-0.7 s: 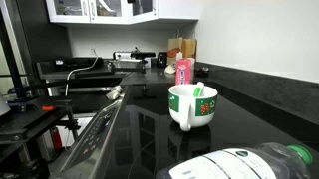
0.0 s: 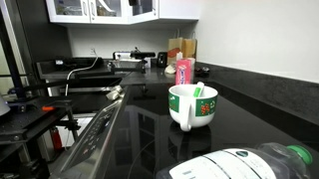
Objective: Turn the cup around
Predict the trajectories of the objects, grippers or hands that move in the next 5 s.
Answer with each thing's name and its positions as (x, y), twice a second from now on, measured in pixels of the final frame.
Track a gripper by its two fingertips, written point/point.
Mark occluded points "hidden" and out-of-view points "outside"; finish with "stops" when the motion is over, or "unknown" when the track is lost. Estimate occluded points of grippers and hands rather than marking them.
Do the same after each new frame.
white and green Christmas mug: (193, 106) (193, 106) (193, 106) (193, 106) (192, 107) (191, 107) (191, 104) (181, 105) (172, 104) (169, 103) (169, 103)
green and white marker: (194, 99) (194, 99) (191, 99) (186, 98) (183, 98) (181, 97) (180, 93) (165, 94) (161, 99) stops
gripper: outside/(133, 5) (164, 46)/(156, 45) (186, 83)/(174, 77) (192, 100)/(180, 92) (191, 101)/(186, 98) (191, 101)/(187, 98) (188, 96)/(183, 94) (171, 91)/(165, 89) (150, 91)/(143, 91) (152, 91)/(144, 90) (157, 75)/(138, 74)

